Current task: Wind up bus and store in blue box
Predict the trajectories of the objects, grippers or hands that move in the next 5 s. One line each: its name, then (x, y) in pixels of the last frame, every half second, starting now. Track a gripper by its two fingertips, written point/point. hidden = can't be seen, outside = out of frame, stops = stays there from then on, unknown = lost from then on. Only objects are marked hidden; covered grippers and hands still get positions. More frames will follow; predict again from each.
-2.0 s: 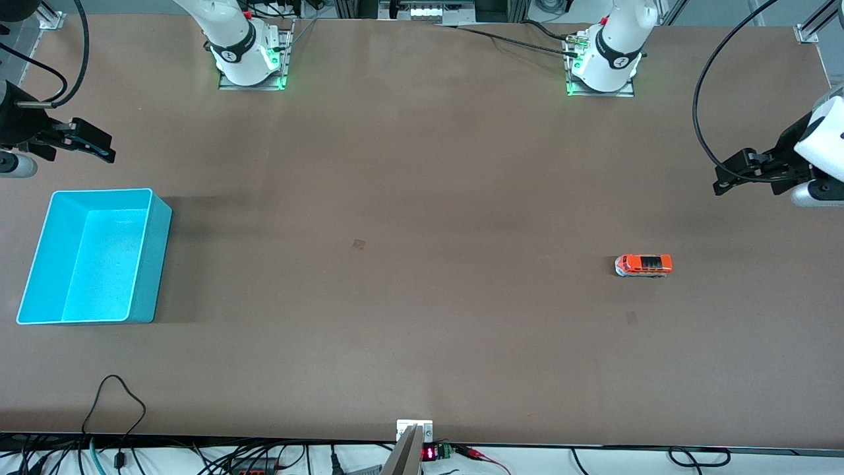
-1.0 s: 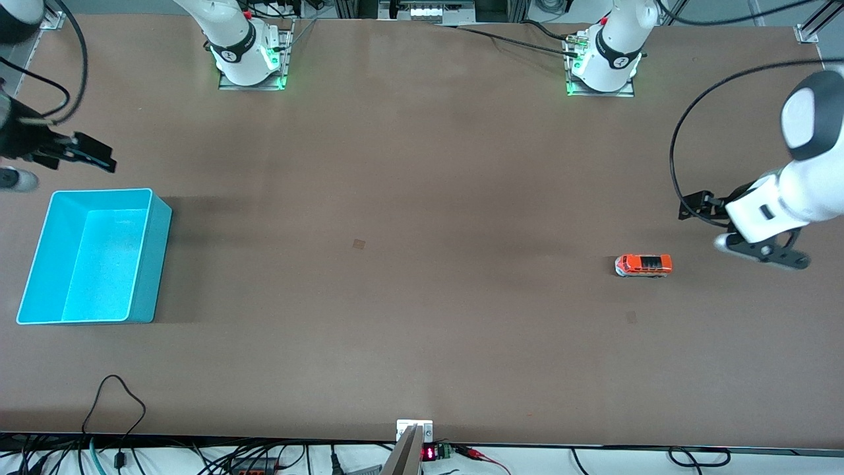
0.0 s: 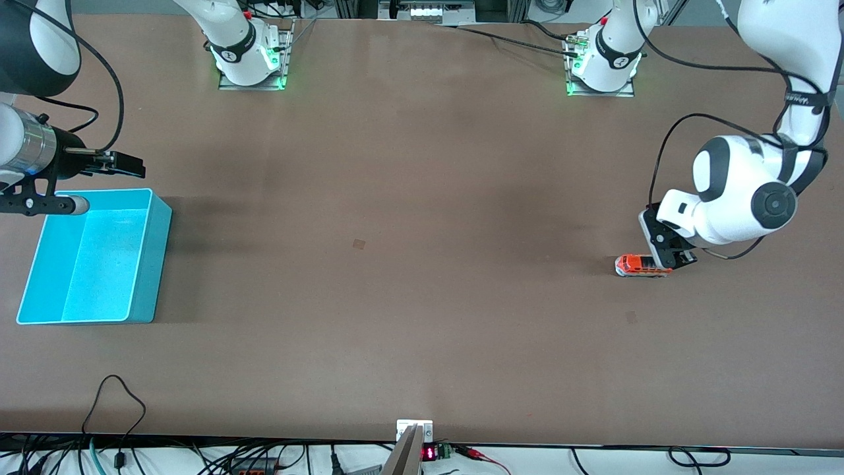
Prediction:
orange toy bus: (644, 265) (644, 265) (644, 265) (644, 265) (644, 265) (644, 264) (644, 263) (646, 261) (660, 260) (680, 260) (692, 255)
robot's left gripper: (645, 222)/(659, 256) (645, 236)/(657, 270) (641, 240)/(651, 273) (641, 243)/(650, 276) (638, 242)/(647, 275) (639, 247)/(644, 273) (640, 252)/(644, 270) (643, 252)/(647, 270) (658, 251)/(661, 269) (679, 251)/(683, 269) (696, 250)/(700, 268)

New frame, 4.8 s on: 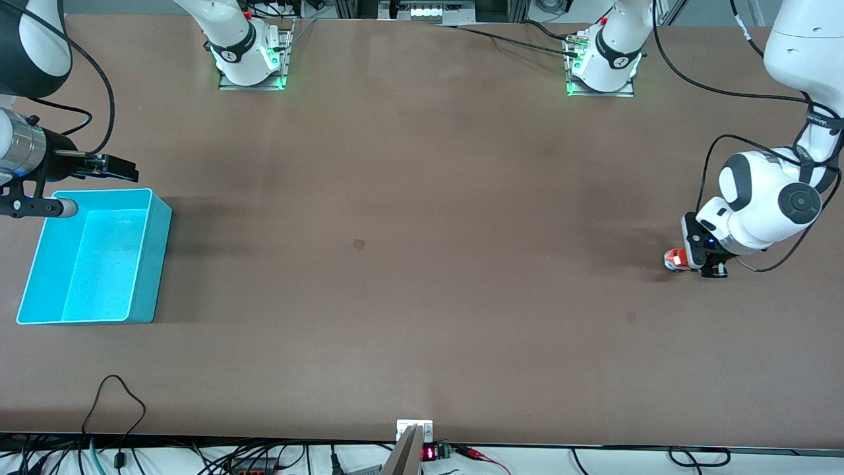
orange toy bus: (691, 260) (694, 247) (655, 244) (578, 242) (461, 237) (341, 232) (250, 229) (203, 227) (190, 227) stops
robot's left gripper: (690, 250)/(694, 269) (690, 230)/(695, 257) (699, 222)/(703, 259) (702, 226)/(707, 262) (693, 233)/(701, 270) (684, 234)/(695, 271) (682, 243)/(705, 277) (690, 254)/(730, 275) (715, 244)/(764, 251) (737, 216)/(789, 211) (733, 213)/(784, 209)
robot's right gripper: (86, 174)/(134, 176) (86, 174)/(134, 176) (86, 174)/(134, 176) (86, 174)/(134, 176) (86, 174)/(134, 176) (86, 174)/(134, 176) (85, 173)/(132, 176) (83, 173)/(131, 176) (84, 172)/(132, 175) (88, 170)/(135, 168) (87, 177)/(127, 158)

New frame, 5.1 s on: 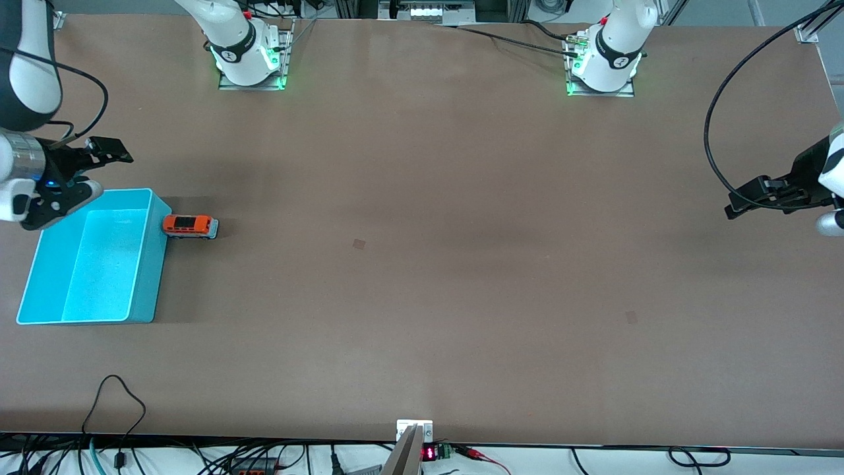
orange toy bus: (190, 227) (190, 227) (190, 227) (190, 227) (190, 227) (196, 228) (213, 232) (121, 232) (74, 230) (101, 233) (111, 229)
robot's left gripper: (730, 213)/(781, 209) (733, 202)/(785, 199) (736, 200)/(788, 197) (736, 189)/(788, 186) (728, 187)/(780, 185) (729, 187)/(781, 184) (731, 187)/(783, 184) (716, 187)/(769, 187) stops
robot's right gripper: (91, 181)/(128, 159) (127, 222)/(144, 186) (162, 230)/(172, 197) (172, 235)/(181, 203) (183, 241)/(191, 210) (191, 237)/(196, 219) (207, 242)/(216, 225) (122, 239)/(142, 225) (64, 231)/(87, 226) (96, 238)/(115, 236) (106, 232)/(125, 233)

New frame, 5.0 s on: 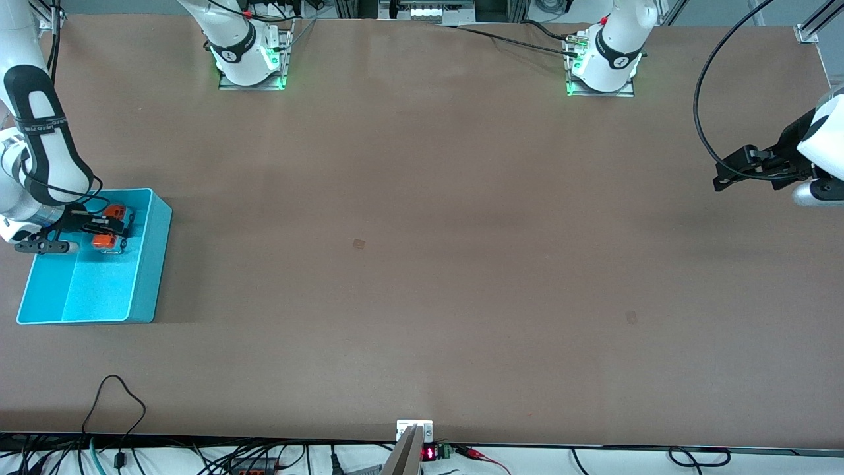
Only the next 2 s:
robot's right gripper: (106, 232)/(126, 232) (72, 234)/(106, 233) (23, 206)/(72, 200) (66, 170)/(118, 166) (70, 170)/(121, 166)

